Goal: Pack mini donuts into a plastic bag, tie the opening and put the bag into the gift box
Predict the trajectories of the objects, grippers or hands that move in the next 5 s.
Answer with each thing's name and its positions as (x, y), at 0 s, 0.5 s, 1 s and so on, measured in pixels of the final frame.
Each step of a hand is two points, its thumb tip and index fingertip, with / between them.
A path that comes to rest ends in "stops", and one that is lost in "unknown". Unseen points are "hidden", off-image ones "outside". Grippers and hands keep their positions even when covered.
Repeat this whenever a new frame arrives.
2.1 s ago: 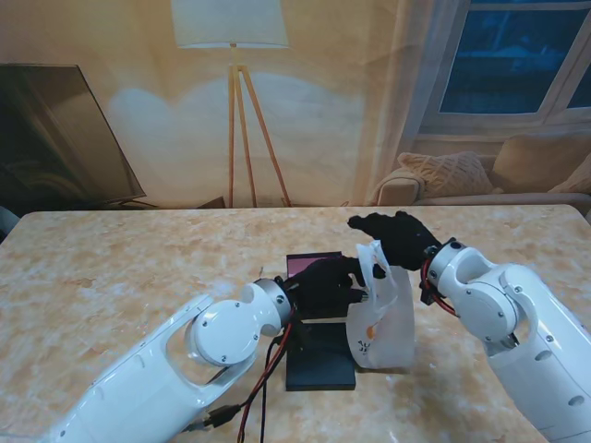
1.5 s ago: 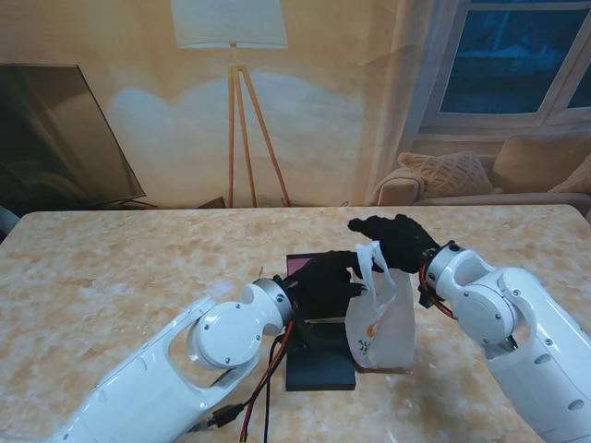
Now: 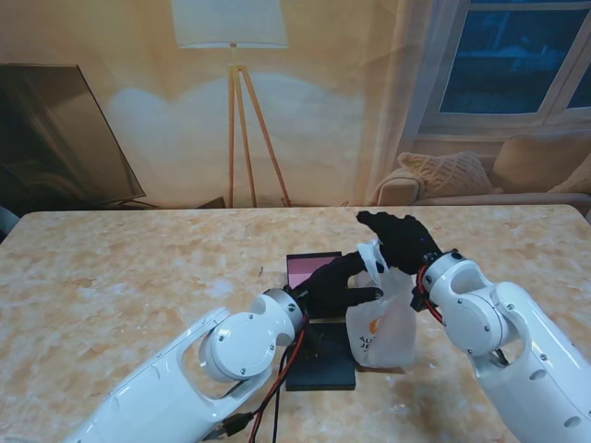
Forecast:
left hand: (381, 293)/(382, 269) (383, 293)/(382, 268) (386, 296)/(386, 273) (389, 300)/(390, 278) (390, 300)/(389, 278) (389, 295)/(385, 278) (385, 298)/(384, 285) (381, 298)/(381, 288) (376, 294)/(376, 285) (373, 292)/(373, 284) (371, 292)/(371, 282)
right hand: (374, 246)/(358, 217) (375, 244)/(359, 216) (375, 245)/(359, 216) (376, 246)/(359, 217) (375, 245)/(359, 215) (370, 244)/(357, 215) (368, 246)/(357, 217) (370, 252)/(359, 219) (375, 256)/(368, 222) (381, 260)/(377, 228) (377, 283)/(372, 253)

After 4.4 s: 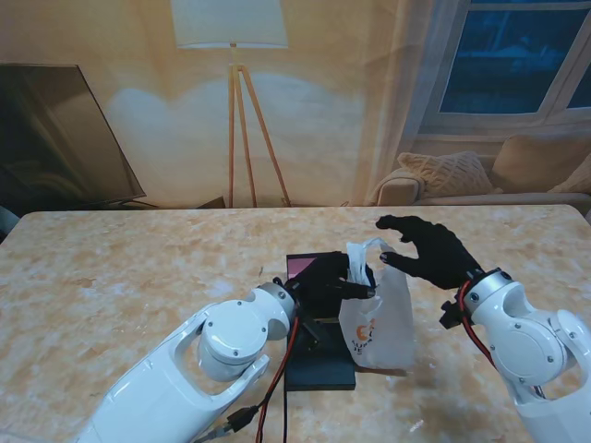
left hand: (373, 293)/(373, 284) (371, 292)/(371, 283) (369, 291)/(369, 281) (368, 292)/(366, 278) (364, 285)/(362, 275) (358, 284)/(361, 277) (346, 287)/(358, 277) (332, 287)/(348, 278) (331, 288)/(345, 280) (338, 289)/(350, 280) (341, 289)/(350, 278)
right hand: (381, 257)/(378, 224) (378, 280)/(373, 249) (374, 303)/(368, 274) (367, 298)/(366, 276) (362, 290)/(365, 275) (358, 288)/(362, 273) (357, 286)/(356, 274) (356, 285)/(351, 275) (355, 286)/(350, 277) stops

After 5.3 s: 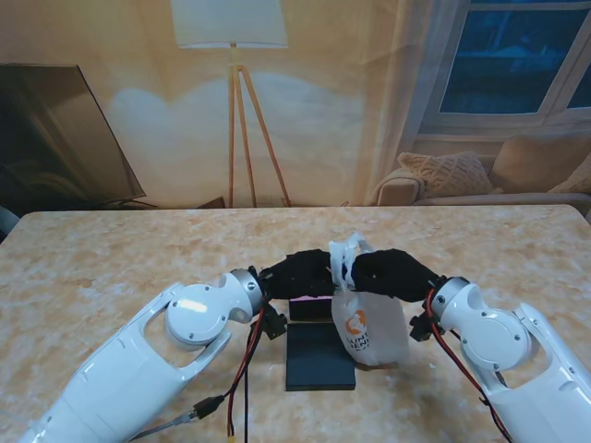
left hand: (339, 289)/(347, 276) (331, 293)/(343, 282) (330, 294)/(348, 291) (339, 297)/(349, 290) (338, 297)/(349, 291) (331, 295)/(347, 291) (336, 295)/(348, 291) (340, 295)/(349, 289) (338, 299)/(345, 291) (335, 308)/(343, 300) (334, 313)/(342, 307)
right hand: (351, 286)/(353, 276) (352, 287)/(350, 280) (352, 287)/(347, 281) (352, 288)/(346, 280) (350, 290)/(346, 280) (347, 291)/(345, 281) (348, 291)/(346, 279) (351, 292)/(348, 278) (356, 288)/(354, 275) (357, 275)/(353, 265) (349, 271)/(349, 255)

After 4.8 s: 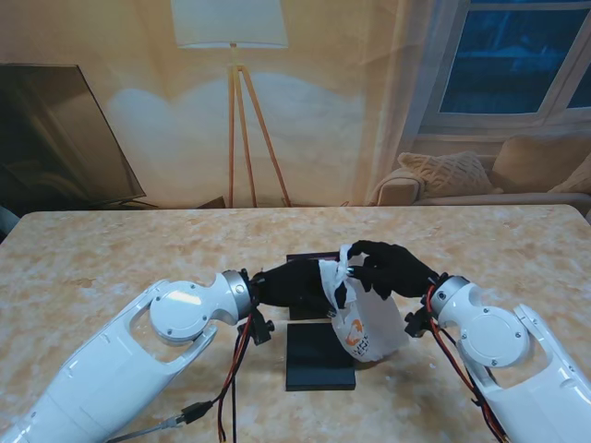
left hand: (333, 313)/(341, 306) (335, 314)/(343, 308) (337, 315)/(346, 310) (337, 319)/(347, 316) (336, 322)/(349, 323) (335, 321)/(348, 321) (335, 325)/(358, 323) (333, 325)/(357, 325) (333, 323)/(360, 322) (333, 322)/(357, 323) (325, 322)/(346, 322)
right hand: (349, 271)/(349, 255) (349, 271)/(349, 256) (349, 270)/(348, 257) (349, 273)/(347, 258) (349, 276)/(346, 259) (349, 278)/(349, 265) (348, 285)/(341, 267) (345, 287)/(336, 268) (342, 282)/(336, 260) (341, 283)/(340, 266) (348, 285)/(344, 270)

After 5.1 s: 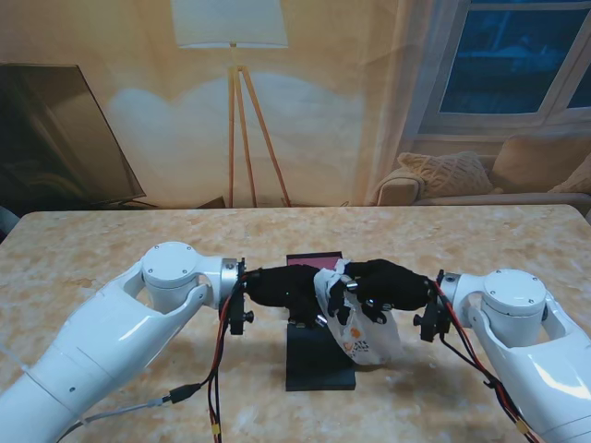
white plastic bag with orange logo: (361, 319) (365, 328) (369, 332) (373, 333) stops
left hand: (323, 322)/(344, 322) (318, 321)/(334, 320) (319, 315)/(331, 314) (325, 312)/(332, 306) (326, 310)/(336, 299) (318, 305)/(335, 296) (320, 305)/(337, 288) (326, 305)/(340, 289) (333, 299)/(345, 284) (338, 297)/(349, 279) (342, 302)/(358, 283)
right hand: (349, 285)/(344, 270) (366, 298)/(359, 286) (376, 308)/(371, 293) (383, 313)/(379, 295) (387, 313)/(386, 294) (391, 313)/(392, 295) (392, 314)/(392, 295) stops

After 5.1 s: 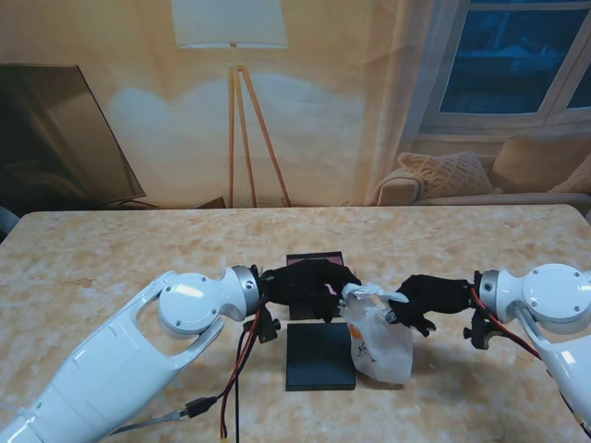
left hand: (343, 303)/(359, 284) (340, 294)/(356, 280) (340, 288)/(347, 274) (337, 296)/(342, 280) (332, 309)/(336, 295) (331, 321)/(336, 304) (327, 339)/(333, 316) (326, 347)/(333, 325) (324, 342)/(329, 322) (325, 326)/(333, 306) (325, 317)/(336, 293)
right hand: (389, 317)/(392, 298) (390, 318)/(392, 298) (391, 319)/(392, 299) (393, 312)/(396, 297) (388, 292)/(397, 294) (387, 288)/(400, 294) (390, 291)/(403, 299) (394, 292)/(407, 301) (395, 296)/(406, 303) (397, 301)/(405, 290) (403, 309)/(395, 297)

